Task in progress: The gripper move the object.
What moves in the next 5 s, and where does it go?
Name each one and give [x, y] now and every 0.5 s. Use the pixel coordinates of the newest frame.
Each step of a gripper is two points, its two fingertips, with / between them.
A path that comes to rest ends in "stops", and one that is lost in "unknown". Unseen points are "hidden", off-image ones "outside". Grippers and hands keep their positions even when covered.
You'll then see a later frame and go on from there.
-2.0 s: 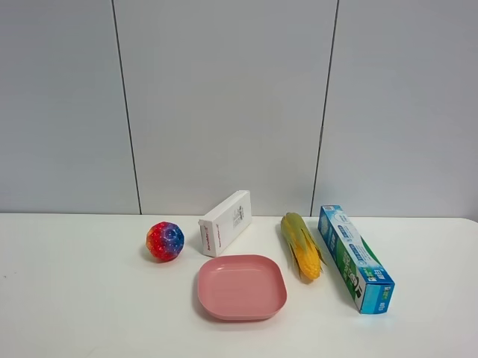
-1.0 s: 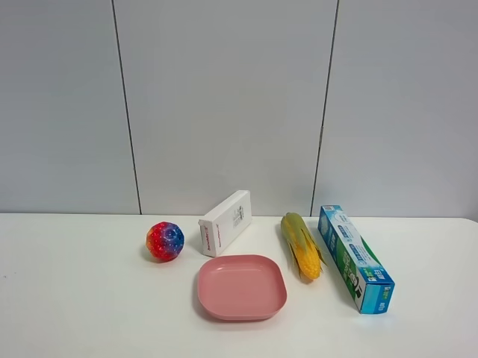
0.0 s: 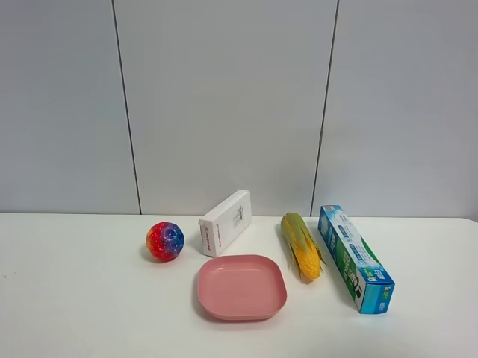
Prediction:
yellow corn cob with green husk: [302, 246] [302, 246] [302, 246] [302, 246] [302, 246] [302, 246] [301, 247] [298, 226] [270, 150] [220, 164] [165, 211]
black robot gripper: outside [401, 168]/[474, 169] [336, 181]/[400, 173] [303, 213]/[358, 206] [285, 232]/[334, 227] [280, 241]/[326, 239] [284, 252]/[317, 250] [283, 233]/[312, 232] [254, 158]/[292, 155] [201, 170]/[242, 169] [144, 216]/[185, 219]

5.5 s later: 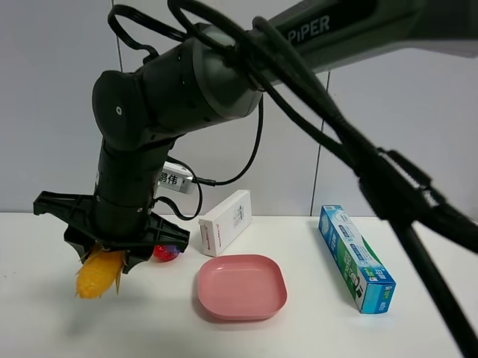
yellow corn cob with green husk: [108, 260] [123, 277] [126, 294] [129, 299] [131, 297] [134, 294] [133, 307] stops
black robot gripper: [84, 263]/[125, 271] [99, 282]/[141, 291] [103, 302]/[144, 308] [106, 308]/[146, 312] [109, 306]/[149, 308] [112, 304]/[152, 304] [110, 312]/[163, 310] [105, 285]/[164, 274] [166, 102]/[234, 90] [308, 46]/[373, 38] outside

